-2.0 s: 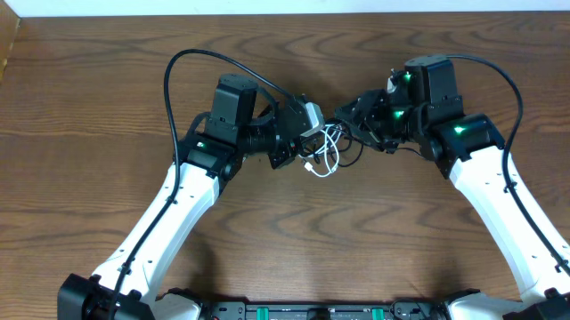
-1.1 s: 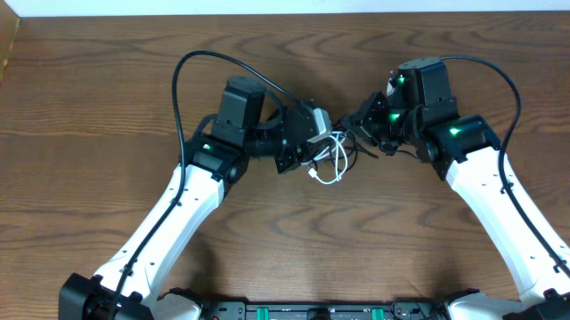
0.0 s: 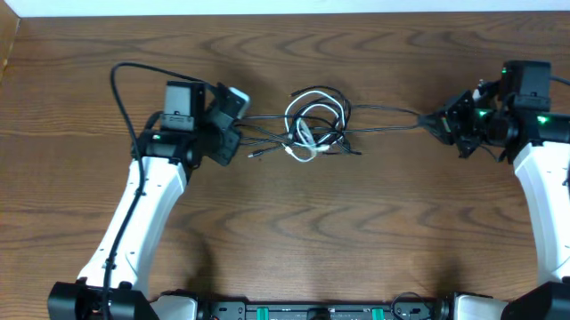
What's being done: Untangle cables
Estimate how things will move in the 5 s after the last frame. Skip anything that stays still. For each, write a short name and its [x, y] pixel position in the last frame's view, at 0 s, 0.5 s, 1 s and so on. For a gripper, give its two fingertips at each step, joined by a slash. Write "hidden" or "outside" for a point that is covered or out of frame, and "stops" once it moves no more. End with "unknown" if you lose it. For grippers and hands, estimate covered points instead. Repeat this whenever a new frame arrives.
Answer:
black cable: [321, 126] [263, 139] [279, 145] [301, 154] [311, 174] [307, 182] [307, 182] [306, 177] [300, 149] [305, 136] [300, 140]
white cable: [313, 125] [265, 146] [292, 147] [318, 158] [323, 178] [322, 185] [320, 185] [317, 179] [310, 151] [314, 140] [304, 137]
robot's left gripper: [231, 132]/[232, 133] [212, 130]/[213, 130] [265, 129]/[266, 130] [305, 124]/[306, 125] [315, 125]/[316, 126] [306, 130]/[307, 131] [280, 146]/[281, 147] [260, 141]/[276, 151] [281, 132]/[304, 152] [307, 130]/[318, 147] [274, 120]/[276, 120]
robot's right gripper: [423, 120]/[423, 120] [448, 124]/[448, 124] [389, 123]/[393, 125] [346, 134]/[356, 131] [333, 147]/[343, 145] [324, 167]/[348, 164] [315, 181]/[347, 173] [327, 174]/[327, 174] [311, 140]/[311, 140] [313, 130]/[313, 130] [325, 126]/[325, 126]

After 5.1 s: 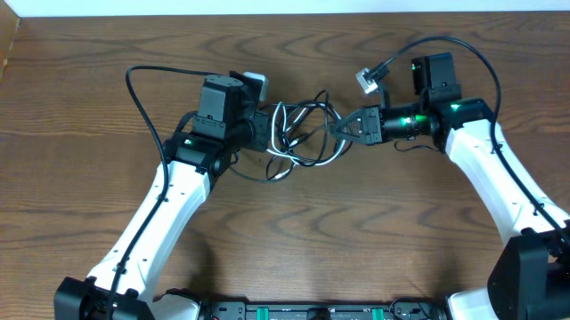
black cable: [299, 140] [272, 140] [245, 140] [221, 139] [217, 136] [219, 136] [224, 137] [247, 142] [263, 148] [263, 151] [258, 151]
white cable: [302, 136] [276, 134] [250, 132] [228, 130] [226, 130] [227, 130] [231, 132] [254, 140] [272, 149] [276, 154] [275, 154]
robot's left gripper: [264, 118]/[266, 118] [244, 118]/[246, 119] [246, 114]/[248, 114] [186, 128]/[205, 124] [164, 155]/[186, 147] [189, 157]/[211, 147] [207, 154]/[208, 153] [224, 144]/[225, 144] [248, 124]/[249, 125] [207, 113]/[239, 119] [155, 135]/[190, 122]
robot's right gripper: [331, 129]/[331, 129] [397, 143]/[397, 143] [413, 143]/[413, 143] [358, 145]/[385, 148] [306, 148]/[341, 136] [303, 149]/[339, 136] [304, 150]/[340, 137] [304, 148]/[339, 136] [310, 148]/[336, 129] [306, 150]/[337, 130] [282, 160]/[319, 153]

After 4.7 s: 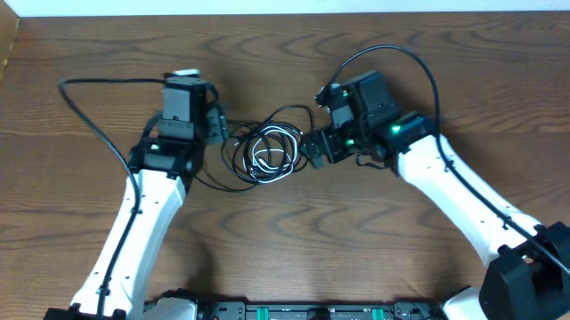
black cable: [263, 151] [256, 151] [256, 151] [275, 166] [326, 183] [343, 180] [335, 179] [335, 179] [335, 179] [335, 179] [336, 183]
white cable: [276, 154] [274, 154] [273, 154] [294, 165] [344, 176] [356, 172] [344, 170] [344, 172] [344, 172] [344, 172] [343, 178]
robot's left gripper: [178, 118]/[214, 114] [153, 136]/[188, 122] stops
robot's right gripper: [300, 148]/[335, 133] [276, 166]/[312, 164] [278, 170]/[311, 167] [304, 177]/[335, 174] [368, 181]/[402, 180] [375, 169]/[410, 170] [348, 142]/[388, 143] [310, 167]/[345, 157] [310, 187]/[345, 177] [299, 198]/[331, 184] [309, 196]/[319, 192]

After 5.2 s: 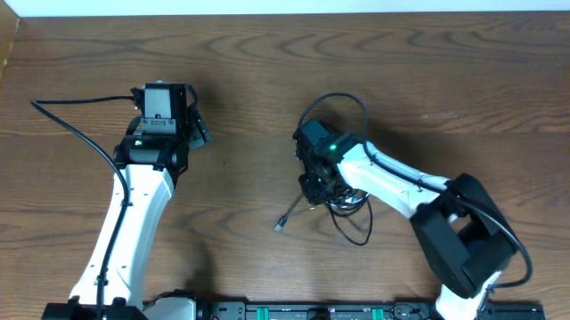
black cable: [337, 185] [321, 178] [314, 185] [314, 185] [314, 185] [314, 185] [314, 187] [315, 189] [313, 166] [321, 133] [315, 129]
white cable: [343, 180] [330, 174] [328, 175] [328, 175] [327, 175] [326, 176] [324, 178] [323, 181] [318, 161] [320, 125] [314, 122]
robot's left gripper: [153, 139]/[191, 125] [178, 137]/[214, 124] [190, 136]/[225, 123] [185, 136]/[220, 122] [185, 135]/[220, 122] [185, 136]/[220, 122] [185, 135]/[220, 122] [185, 136]/[220, 123] [185, 136]/[220, 123] [209, 133]/[242, 121] [244, 122]/[269, 114]
robot's right gripper: [315, 195]/[318, 194] [329, 145]/[332, 144] [321, 152]/[339, 147] [306, 186]/[306, 186] [308, 181]/[308, 181] [276, 187]/[312, 179] [278, 195]/[305, 189] [293, 194]/[293, 194] [304, 155]/[304, 155] [324, 127]/[324, 127] [318, 123]/[318, 123]

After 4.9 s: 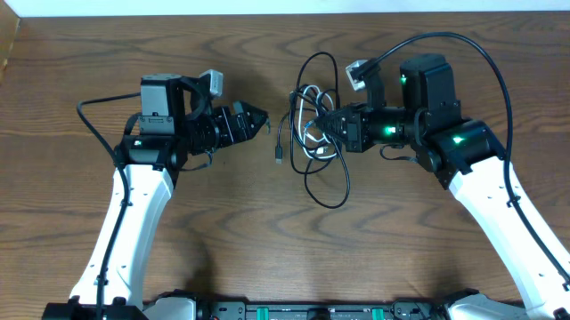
black cable: [316, 130] [310, 127] [306, 127] [297, 137] [288, 148] [305, 158] [261, 160] [278, 147] [313, 132] [317, 124] [333, 133]
white cable: [315, 123] [307, 122] [302, 120] [276, 132] [259, 139] [268, 142] [239, 146] [264, 131] [305, 111] [315, 110] [331, 119]
robot's left gripper: [239, 125]/[266, 116] [267, 114]/[289, 112] [286, 113]/[288, 113] [251, 129]/[253, 129] [217, 137]/[219, 137] [218, 137]/[219, 137] [213, 136]/[215, 135] [250, 110]/[252, 110] [288, 97]/[289, 97] [302, 90]/[303, 90] [336, 107]/[337, 107]
robot's right gripper: [319, 123]/[319, 123] [313, 122]/[313, 122] [309, 122]/[309, 122] [328, 115]/[328, 115] [362, 102]/[362, 102] [427, 134]/[427, 134] [540, 170]/[540, 170] [488, 139]/[488, 139] [419, 123]/[433, 125] [360, 133]/[381, 120] [342, 127]/[368, 117]

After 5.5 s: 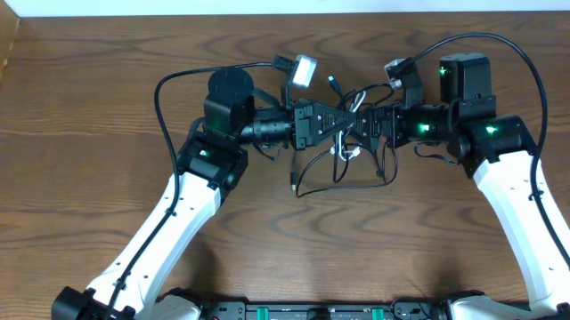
black cable: [351, 145] [348, 139] [345, 140] [340, 137] [347, 144] [336, 149] [322, 141] [345, 136] [348, 136] [375, 144] [403, 153]
white cable: [348, 130] [350, 128] [347, 130] [347, 128] [344, 135] [306, 140] [293, 137] [335, 123] [342, 121] [377, 134] [412, 148]
robot's left gripper: [354, 117]/[355, 117] [360, 110]/[361, 111] [360, 110]/[360, 110] [359, 101]/[360, 101] [342, 128]/[343, 128] [272, 142]/[274, 142] [302, 118]/[304, 118] [343, 100]/[344, 101] [351, 99]/[352, 100] [355, 104]/[356, 104] [326, 93]/[327, 93]
robot's right gripper: [343, 124]/[372, 115] [349, 123]/[361, 120] [341, 129]/[358, 126] [348, 132]/[348, 132] [375, 119]/[375, 119] [388, 102]/[388, 102] [373, 115]/[382, 116] [346, 130]/[367, 132] [338, 133]/[359, 136] [356, 140]/[356, 140] [436, 154]/[436, 154]

